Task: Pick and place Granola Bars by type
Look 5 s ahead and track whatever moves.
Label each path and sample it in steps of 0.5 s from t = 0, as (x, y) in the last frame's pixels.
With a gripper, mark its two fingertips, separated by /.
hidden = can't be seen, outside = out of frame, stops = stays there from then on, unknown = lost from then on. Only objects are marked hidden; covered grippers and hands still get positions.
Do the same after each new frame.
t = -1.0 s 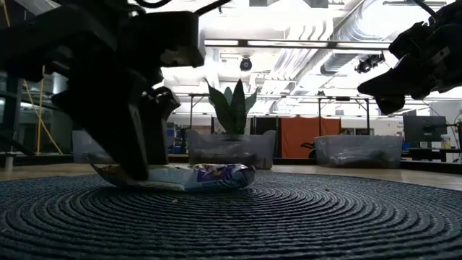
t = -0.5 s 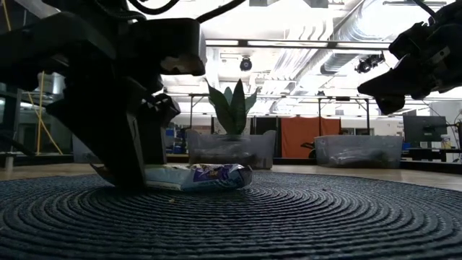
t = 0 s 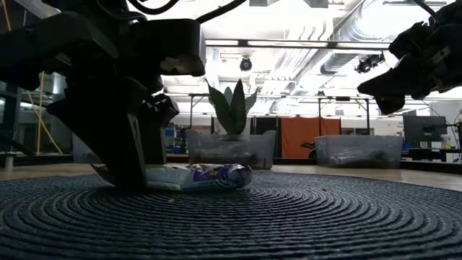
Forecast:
light blue and purple wrapped granola bar: (173, 178) (177, 165) (182, 152) hidden hidden hidden hidden hidden (130, 97) (129, 109) (127, 128)
robot's left gripper: (158, 178)/(139, 182) (154, 179)/(145, 181) (146, 175)/(141, 175) (200, 89)/(197, 88) outside outside outside (171, 28)/(171, 27) (132, 82)/(133, 82) (116, 110)/(116, 109) (113, 129)/(113, 130)

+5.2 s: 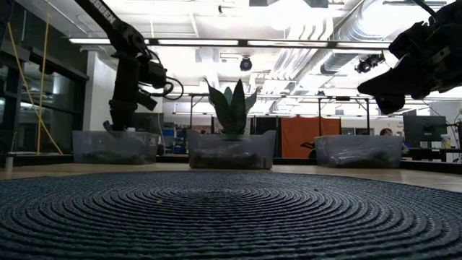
light blue and purple wrapped granola bar: (126, 135) (123, 144) (121, 149) stops
robot's left gripper: (117, 134)/(117, 134) (116, 142)/(116, 143) (116, 138)/(116, 140) (163, 94)/(167, 90) (218, 5)/outside outside outside (126, 11)/(126, 11) (106, 17)/(106, 17) (95, 21)/(95, 21) (99, 38)/(99, 38)

